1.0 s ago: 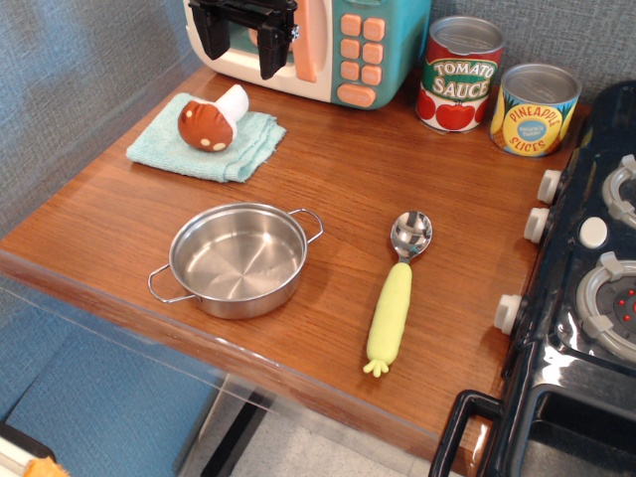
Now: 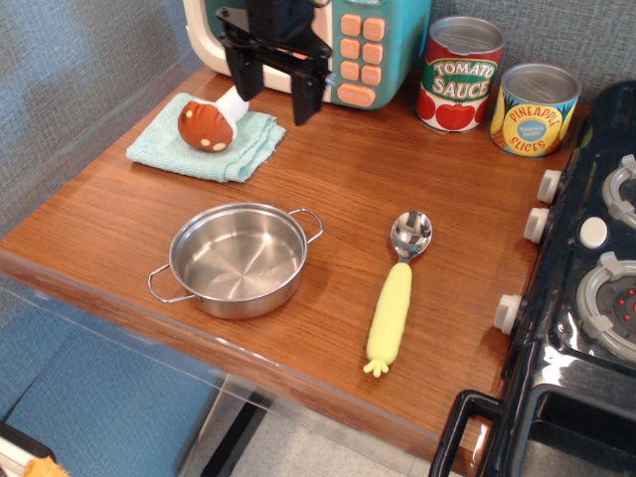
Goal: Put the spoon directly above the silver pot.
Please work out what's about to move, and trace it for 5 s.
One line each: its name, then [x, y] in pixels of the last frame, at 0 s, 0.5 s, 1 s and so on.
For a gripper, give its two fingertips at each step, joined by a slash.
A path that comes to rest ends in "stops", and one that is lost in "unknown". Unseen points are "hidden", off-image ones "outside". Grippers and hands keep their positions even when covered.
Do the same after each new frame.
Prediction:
spoon with yellow-green handle: [396, 290] [396, 290] [395, 291] [395, 291] [383, 256] [369, 211] [355, 167] [348, 151] stops
black robot gripper: [247, 98]/[302, 123] [284, 162]/[342, 192] [321, 225]/[381, 261] [358, 288]/[420, 330] [357, 266]/[412, 300] [347, 221]/[391, 246] [337, 177]/[370, 192] [330, 161]/[358, 173] [326, 165]/[353, 177] [315, 153]/[364, 175] [314, 130]/[370, 156]

